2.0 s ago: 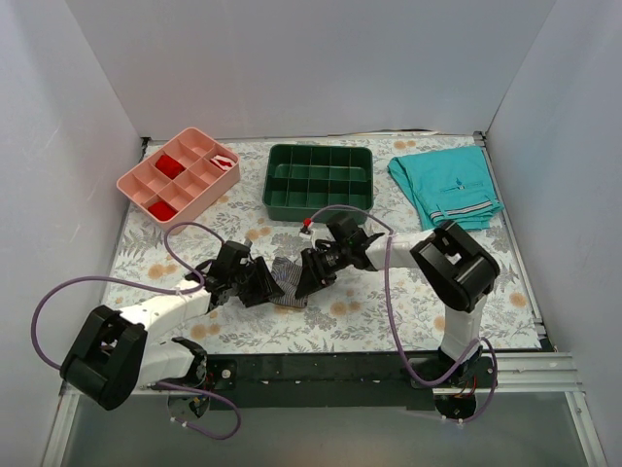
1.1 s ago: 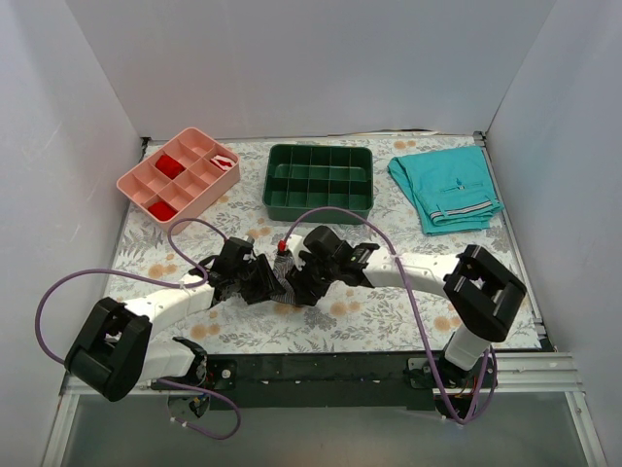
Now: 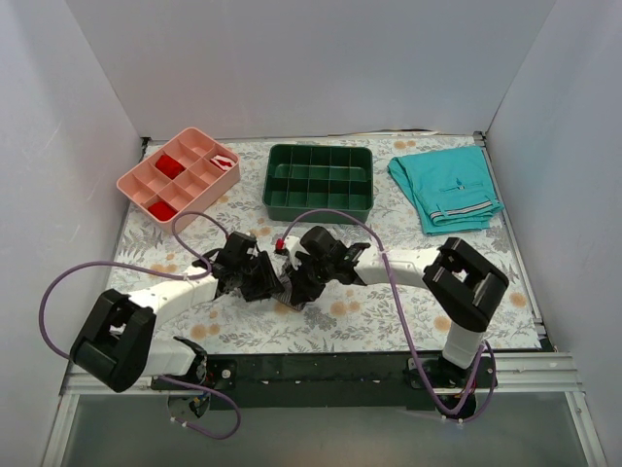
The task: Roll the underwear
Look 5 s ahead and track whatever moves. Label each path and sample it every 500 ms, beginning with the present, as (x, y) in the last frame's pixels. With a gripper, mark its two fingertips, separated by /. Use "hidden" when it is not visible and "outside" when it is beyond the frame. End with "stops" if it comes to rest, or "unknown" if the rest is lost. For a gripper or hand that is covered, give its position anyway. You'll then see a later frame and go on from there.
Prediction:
robot's left gripper: (269, 294)/(282, 288) (256, 285)/(279, 276) (260, 284)/(282, 275) (265, 289)/(285, 281) (272, 286)/(289, 279) (272, 291)/(292, 281) (277, 288)/(291, 278) (281, 286)/(288, 280) stops
robot's right gripper: (293, 300)/(293, 300) (292, 297)/(292, 297) (298, 296)/(298, 296) (302, 297)/(302, 297) (300, 295)/(301, 295) (301, 295)/(301, 295) (300, 296)/(301, 296) (299, 296)/(300, 296) (307, 283)/(316, 278) (302, 295)/(312, 282) (295, 301)/(306, 285)

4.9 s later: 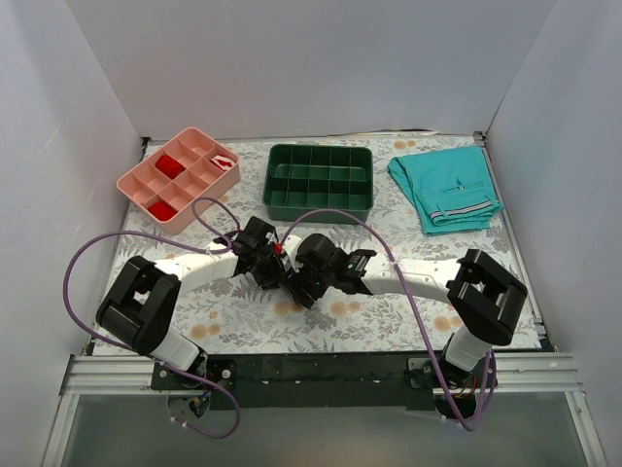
robot's left gripper: (283, 285)/(290, 281) (283, 285)/(290, 281) (274, 285)/(289, 277) (263, 273)/(282, 262) (271, 282)/(289, 273) (279, 287)/(294, 279) (285, 286)/(296, 279) stops
robot's right gripper: (294, 300)/(306, 282) (300, 298)/(303, 293) (299, 297)/(300, 295) (300, 297)/(301, 297) (302, 298)/(304, 298) (302, 298)/(304, 298) (303, 297)/(307, 297) (312, 287)/(322, 280) (311, 292)/(322, 282) (307, 298)/(317, 287) (302, 301)/(314, 287)

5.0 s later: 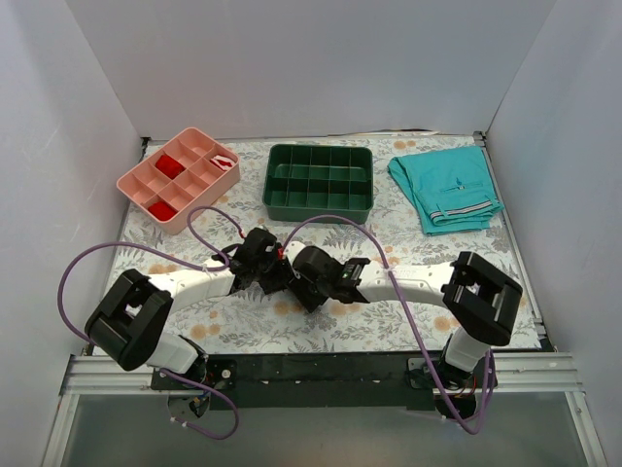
robot's left gripper: (287, 286)/(299, 279) (286, 287)/(298, 280) (277, 287)/(295, 278) (270, 278)/(291, 266) (276, 287)/(295, 276) (287, 285)/(297, 279) (289, 284)/(296, 280) (289, 284)/(295, 280) (289, 284)/(295, 280) (289, 284)/(295, 281) (278, 287)/(292, 278)
robot's right gripper: (301, 302)/(314, 288) (304, 298)/(307, 295) (301, 298)/(304, 295) (306, 299)/(308, 298) (307, 299)/(309, 299) (308, 301)/(310, 301) (306, 302)/(314, 297) (304, 300)/(320, 283) (297, 306)/(312, 288) (306, 300)/(310, 295) (304, 301)/(308, 297)

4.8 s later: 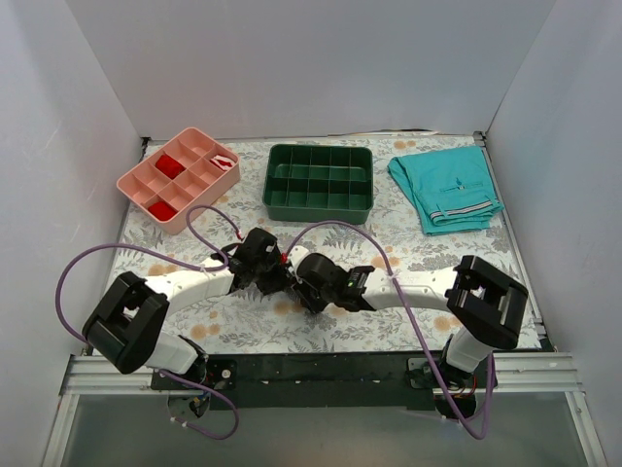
robot's left gripper: (284, 286)/(294, 281) (276, 283)/(293, 274) (283, 284)/(299, 275) (290, 285)/(303, 277) (293, 281)/(297, 279) (296, 282)/(300, 280) (297, 282)/(301, 280) (295, 283)/(299, 281) (295, 282)/(299, 280) (295, 282)/(300, 280) (277, 284)/(302, 272)
robot's right gripper: (303, 303)/(308, 298) (307, 299)/(311, 297) (308, 298)/(311, 296) (307, 299)/(311, 298) (308, 300)/(313, 297) (310, 308)/(328, 288) (301, 307)/(317, 283) (302, 302)/(318, 280) (305, 312)/(318, 291) (308, 307)/(314, 299) (313, 310)/(320, 304)

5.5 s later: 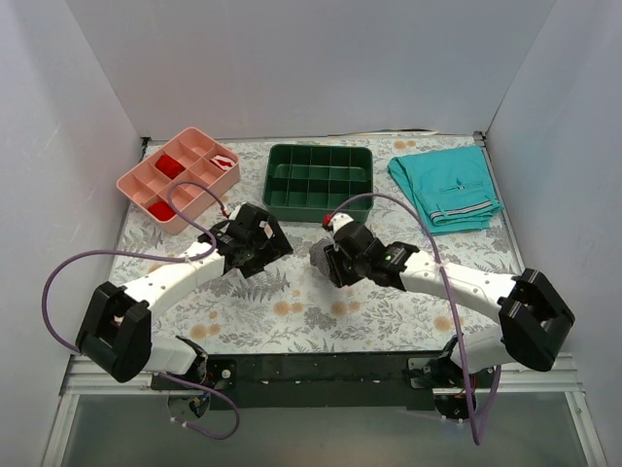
grey striped underwear: (325, 258) (348, 192) (365, 191) (366, 198) (364, 200) hidden hidden hidden hidden hidden hidden
robot's left gripper: (263, 267)/(290, 251) (260, 261)/(291, 247) (257, 255)/(289, 242) (257, 258)/(288, 246) (256, 261)/(287, 249) (255, 262)/(286, 250) (254, 263)/(285, 251) (254, 263)/(285, 251) (255, 264)/(286, 252) (254, 266)/(285, 255) (253, 270)/(285, 258)
robot's right gripper: (332, 277)/(340, 273) (351, 207)/(360, 205) (360, 189)/(369, 187) (366, 197)/(375, 195) (360, 203)/(369, 201) (357, 210)/(365, 208) (357, 209)/(365, 208) (359, 211)/(367, 209) (361, 211)/(369, 210) (361, 212)/(373, 211) (361, 207)/(379, 205)

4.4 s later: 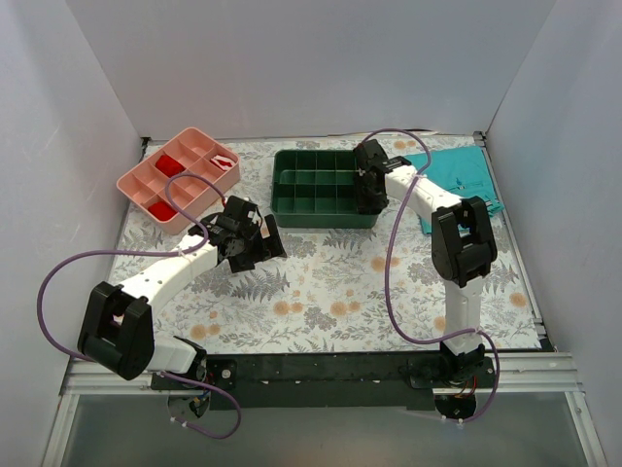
robot's left gripper: (254, 266)/(285, 254) (253, 270)/(285, 258) (253, 270)/(285, 258) (253, 270)/(284, 258) (253, 271)/(285, 260) (253, 272)/(284, 260) (253, 270)/(284, 258) (252, 269)/(283, 257) (252, 269)/(283, 257) (250, 268)/(281, 256) (250, 253)/(282, 242)
robot's right gripper: (361, 211)/(372, 210) (361, 208)/(379, 206) (370, 190)/(370, 190) (368, 192)/(368, 192) (362, 191)/(362, 191) (360, 185)/(363, 185) (367, 202)/(368, 202) (367, 205)/(367, 205) (364, 188)/(365, 188) (361, 190)/(363, 189) (371, 190)/(388, 187)

